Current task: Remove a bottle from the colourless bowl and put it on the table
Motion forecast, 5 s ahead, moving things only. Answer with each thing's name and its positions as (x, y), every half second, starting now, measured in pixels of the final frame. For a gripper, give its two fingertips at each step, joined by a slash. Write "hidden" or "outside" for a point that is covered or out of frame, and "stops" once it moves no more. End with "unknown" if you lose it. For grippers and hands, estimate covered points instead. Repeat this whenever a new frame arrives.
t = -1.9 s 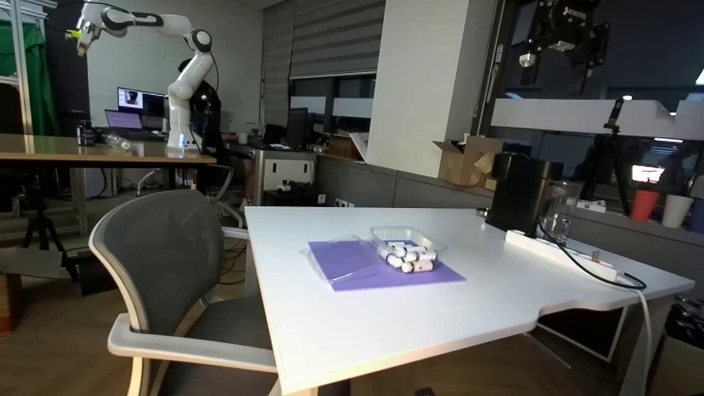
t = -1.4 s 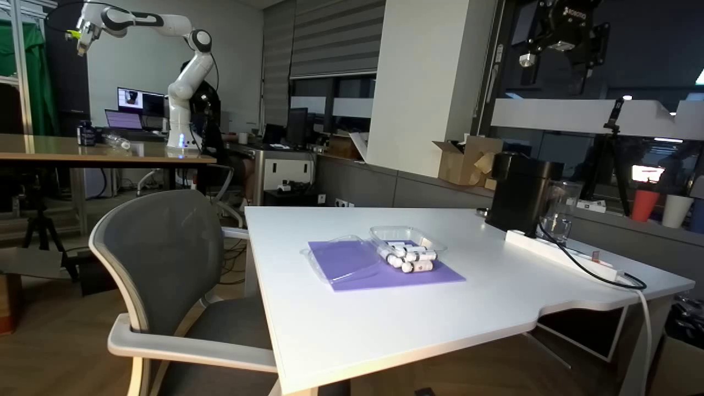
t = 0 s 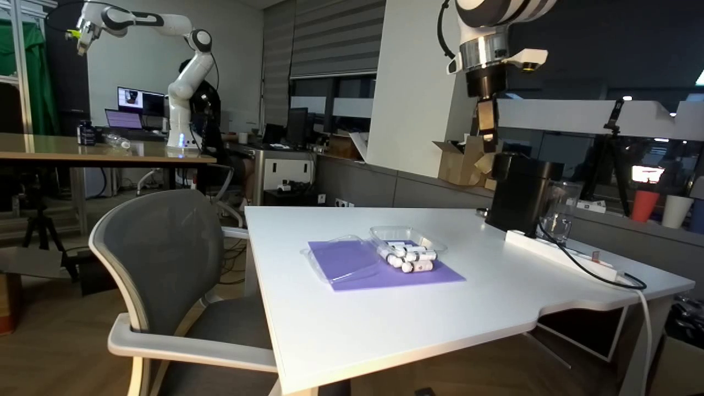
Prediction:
gripper: (491, 144)/(489, 151) (431, 148)/(433, 151) (430, 148)/(432, 151) (421, 158)/(432, 161) (411, 184)/(429, 190) (408, 208)/(428, 217) (408, 224)/(429, 236) (409, 233)/(428, 247) (408, 241)/(420, 253) (406, 239)/(410, 244) (408, 243)/(409, 245)

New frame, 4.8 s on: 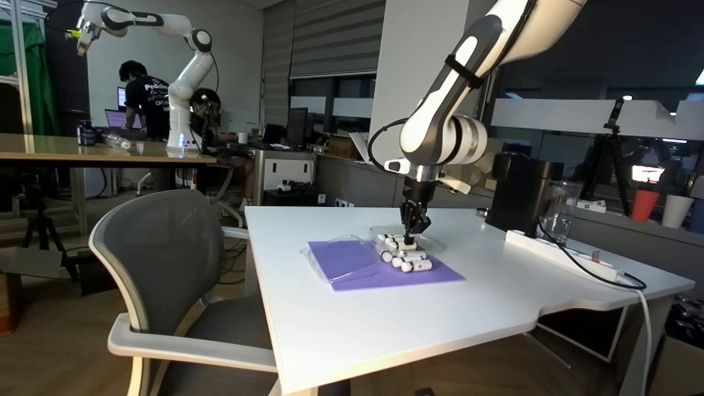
small white bottle: (406, 245) (406, 245) (405, 245) (404, 245) (402, 242) (400, 224) (435, 216) (479, 211) (486, 231) (480, 236) (478, 242)
gripper: (408, 243)/(408, 243) (406, 242)/(411, 248) (401, 233)/(413, 248) (399, 236)/(411, 251) (400, 240)/(405, 247) (399, 227)/(402, 232) (425, 188)/(426, 192) (484, 202)/(483, 206) (492, 232)/(488, 235) (484, 238)/(479, 240) (483, 245)/(475, 245)

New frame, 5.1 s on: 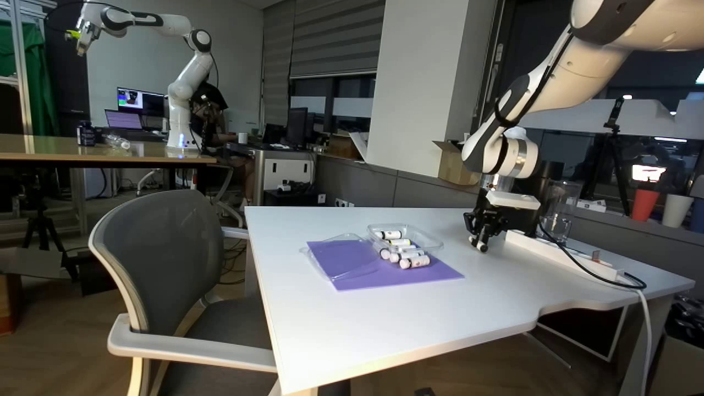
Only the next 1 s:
gripper: (483, 246)/(475, 246) (481, 248)/(474, 247) (475, 227)/(456, 225)

